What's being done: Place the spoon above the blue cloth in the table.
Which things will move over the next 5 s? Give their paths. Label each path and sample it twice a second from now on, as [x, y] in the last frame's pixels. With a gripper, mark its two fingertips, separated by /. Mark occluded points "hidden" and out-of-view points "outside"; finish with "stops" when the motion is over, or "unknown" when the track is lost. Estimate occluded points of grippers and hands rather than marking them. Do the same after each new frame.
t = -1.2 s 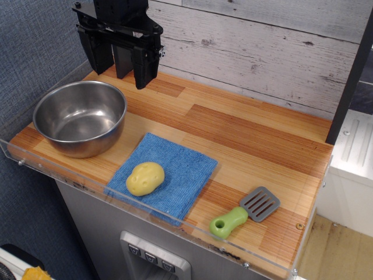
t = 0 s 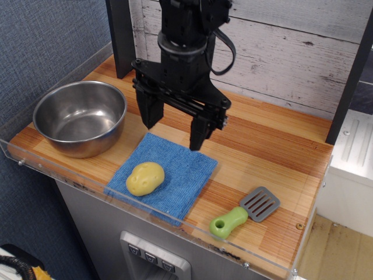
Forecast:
grey spatula with green handle: [245, 212] [245, 212] [246, 213] [246, 214] [247, 215] [242, 204] [214, 143] [192, 92] [196, 86] [189, 100] [188, 107]
black robot gripper: [149, 128]/[195, 149] [174, 163]/[216, 188] [193, 189]/[230, 216] [203, 204]/[234, 226] [213, 218]/[237, 235] [215, 218]/[235, 231] [191, 158]/[211, 169] [173, 108]/[193, 117] [178, 104]/[198, 110] [170, 117]/[188, 124] [166, 125]/[193, 135]

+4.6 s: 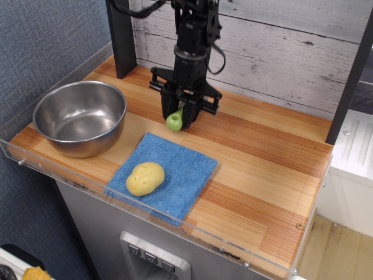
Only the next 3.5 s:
black robot gripper: [167, 120]/[185, 128] [165, 126]/[195, 137] [164, 132]/[202, 147] [165, 138]/[206, 159] [168, 144]/[211, 169] [170, 150]/[213, 175] [169, 154]/[212, 179] [170, 155]/[212, 179]

